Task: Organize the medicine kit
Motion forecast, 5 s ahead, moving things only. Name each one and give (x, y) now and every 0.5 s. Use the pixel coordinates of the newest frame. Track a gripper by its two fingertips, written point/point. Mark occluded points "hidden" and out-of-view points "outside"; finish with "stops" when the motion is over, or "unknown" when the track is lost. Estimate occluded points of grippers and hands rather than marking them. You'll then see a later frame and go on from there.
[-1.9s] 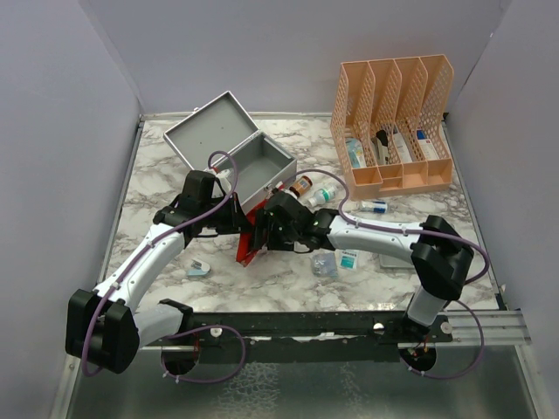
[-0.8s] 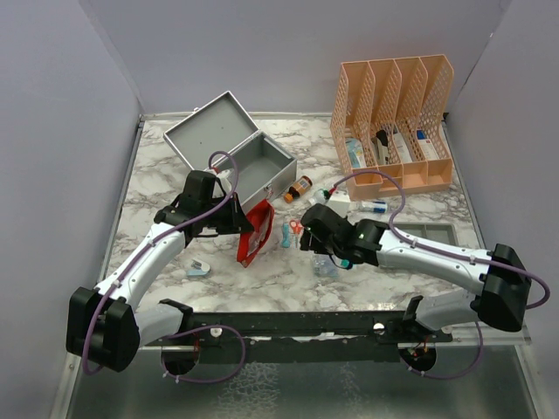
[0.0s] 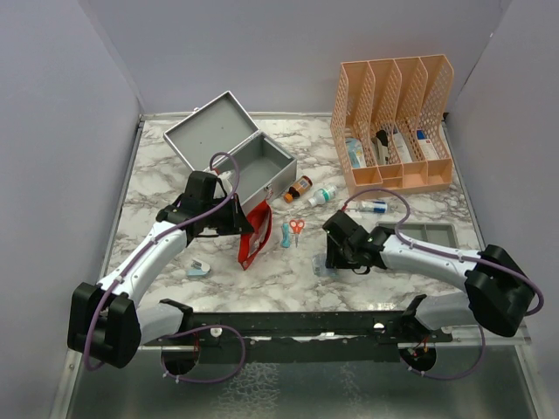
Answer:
red zip pouch: (255, 233) (255, 233) (255, 233) (255, 233) (255, 234) (255, 235) (259, 238) (265, 242) stops
clear plastic packet: (325, 264) (319, 264) (318, 264) (316, 264) (314, 262) (308, 252) (292, 245) (275, 243) (273, 243) (278, 244) (278, 244)
robot's left gripper: (254, 229)/(254, 229) (254, 229)/(254, 229) (254, 229)/(254, 229) (254, 229)/(254, 229) (254, 230)/(254, 230) (254, 230)/(254, 230) (258, 232)/(258, 232) (266, 238)/(266, 238) stops
robot's right gripper: (328, 263)/(340, 264) (321, 263)/(327, 263) (319, 259)/(333, 260) (321, 260)/(333, 260) (319, 258)/(320, 258) (315, 244)/(316, 244) (292, 238)/(293, 238) (286, 240)/(288, 240) stops

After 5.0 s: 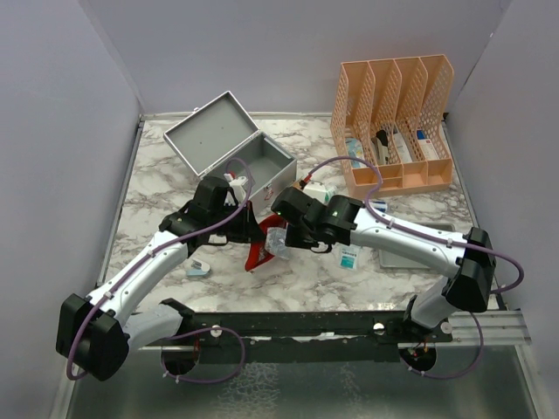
red zip pouch: (265, 240) (263, 240) (262, 240) (264, 240) (264, 240) (263, 241) (261, 241) (258, 242) (254, 243) (251, 244) (256, 244)
clear plastic packet: (278, 244) (271, 250) (272, 251) (273, 251) (271, 251) (267, 251) (265, 251) (260, 251) stops
robot's right gripper: (288, 242)/(290, 242) (271, 248)/(277, 249) (262, 241)/(264, 241) (281, 244)/(299, 247) (271, 248)/(286, 252) (267, 244)/(270, 245) (265, 248)/(266, 248) (266, 252)/(269, 253) (260, 250)/(262, 250) stops

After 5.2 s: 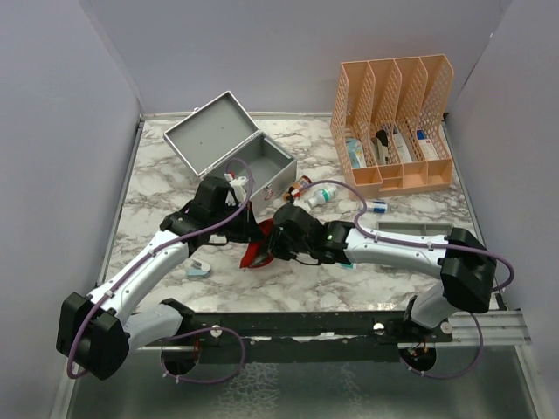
teal and white sachet: (348, 256) (348, 256) hidden (348, 256) (348, 256) (348, 256) (348, 256) (348, 256) (348, 255) (344, 251) (336, 243)
robot's right gripper: (259, 251)/(262, 252) (260, 251)/(266, 252) (264, 256)/(270, 258) (259, 253)/(262, 254) (256, 251)/(258, 252) (263, 240)/(268, 241) (320, 216)/(332, 220) (352, 236)/(367, 240) (355, 251)/(363, 253) (352, 249)/(353, 249) (342, 241)/(343, 241)

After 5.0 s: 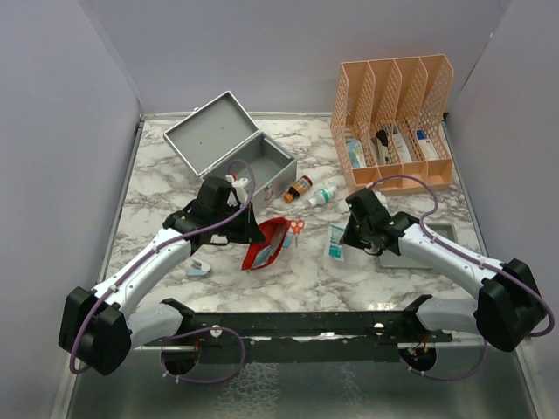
teal and white sachet: (335, 243) (292, 244) (280, 247) (278, 241) (276, 235) (274, 230) (274, 235) (274, 239) stops
robot's right gripper: (342, 241)/(343, 241) (296, 240)/(297, 241) (284, 244)/(285, 244) (285, 237)/(287, 237) (277, 227)/(278, 227) (273, 227)/(275, 229) (273, 230)/(276, 232) (279, 233)/(282, 234) (276, 234)/(281, 235) (270, 229)/(276, 230) (275, 227)/(276, 227)

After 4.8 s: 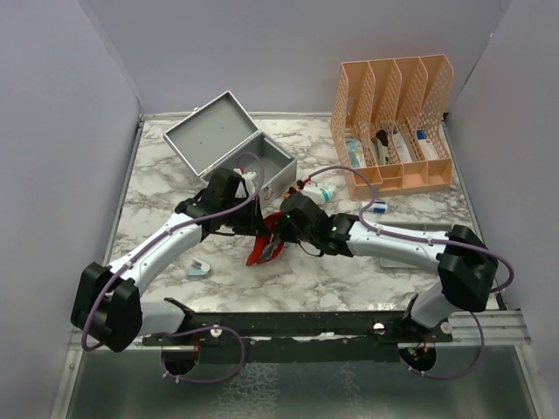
red zip pouch: (267, 237) (267, 237) (269, 237) (270, 235) (267, 233) (266, 234) (265, 237) (265, 239) (267, 237) (262, 230) (254, 225)
clear plastic packet: (266, 251) (266, 252) (266, 251) (266, 249) (266, 247) (265, 249) (264, 251) (264, 253) (265, 250) (261, 243) (253, 238)
teal and white sachet: (273, 242) (273, 241) (276, 236) (277, 232) (275, 230) (274, 232) (273, 235) (273, 237) (275, 233) (270, 227) (261, 222)
slim light blue packet: (286, 235) (286, 235) (286, 235) (286, 235) (286, 235) (292, 233) (304, 229) (313, 225) (305, 222) (293, 225) (277, 227)
robot's left gripper: (270, 232)/(270, 232) (269, 233)/(269, 233) (269, 233)/(269, 233) (269, 231)/(269, 231) (268, 228)/(268, 228) (265, 230)/(265, 230) (266, 233)/(266, 233) (267, 235)/(267, 235) (268, 231)/(268, 231) (266, 227)/(266, 227) (253, 222)/(253, 222)
robot's right gripper: (274, 229)/(275, 229) (276, 224)/(279, 225) (283, 215)/(293, 217) (300, 227)/(310, 229) (290, 236)/(299, 236) (282, 236)/(290, 236) (296, 236)/(298, 237) (315, 224)/(317, 225) (306, 223)/(307, 224) (292, 228)/(293, 228) (281, 229)/(282, 229)

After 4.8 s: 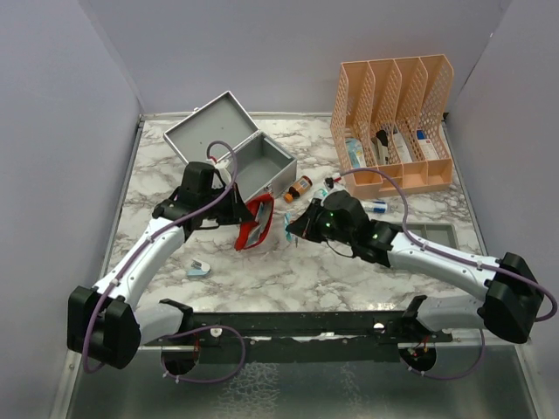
red zip pouch: (254, 222) (253, 231) (252, 228) (255, 227) (259, 230) (259, 233) (259, 234) (259, 236) (262, 240) (264, 244) (264, 245)
clear plastic packet: (253, 235) (252, 244) (252, 241) (255, 240) (259, 243) (258, 247) (258, 247) (258, 248) (262, 251) (266, 253) (266, 253)
teal and white sachet: (261, 218) (260, 229) (260, 228) (262, 227) (264, 229) (265, 232) (266, 233) (267, 234) (269, 237) stops
slim light blue packet: (287, 228) (261, 227) (258, 231) (259, 232) (262, 231) (261, 235) (261, 236) (262, 237) (265, 237) stops
robot's left gripper: (254, 217)/(254, 217) (252, 227)/(252, 227) (255, 222)/(256, 222) (259, 218)/(259, 218) (258, 225)/(258, 225) (257, 226)/(257, 226) (257, 228)/(257, 228) (257, 229)/(257, 229) (257, 229)/(257, 229) (259, 241)/(264, 240) (255, 244)/(264, 245)
robot's right gripper: (288, 228)/(289, 228) (262, 228)/(263, 229) (258, 234)/(259, 234) (256, 235)/(257, 235) (259, 229)/(264, 231) (270, 230)/(277, 232) (271, 241)/(280, 241) (270, 239)/(281, 240) (270, 243)/(272, 244) (276, 241)/(277, 241) (279, 243)/(280, 243)

